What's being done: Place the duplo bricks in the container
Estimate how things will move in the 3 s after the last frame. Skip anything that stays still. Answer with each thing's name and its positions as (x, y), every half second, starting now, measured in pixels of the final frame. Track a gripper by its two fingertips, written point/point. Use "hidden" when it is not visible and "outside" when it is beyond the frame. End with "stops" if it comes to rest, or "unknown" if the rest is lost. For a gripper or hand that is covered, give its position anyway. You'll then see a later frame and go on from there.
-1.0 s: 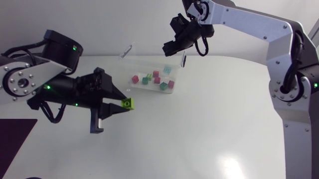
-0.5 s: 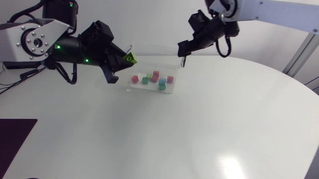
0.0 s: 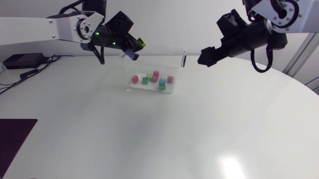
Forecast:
lime green duplo brick: (141, 43) (139, 67) (142, 81) (145, 84) stops
robot's left gripper: (138, 46)/(142, 51) (137, 45)/(143, 50) (127, 51)/(140, 62) (97, 45)/(116, 56) (67, 53)/(92, 64) (34, 64)/(67, 75) (26, 88)/(61, 96)
robot's right gripper: (197, 63)/(215, 56) (204, 75)/(222, 66) (208, 82)/(227, 72) (224, 86)/(247, 76) (246, 91)/(274, 82) (261, 101)/(292, 93) (261, 110)/(292, 105)

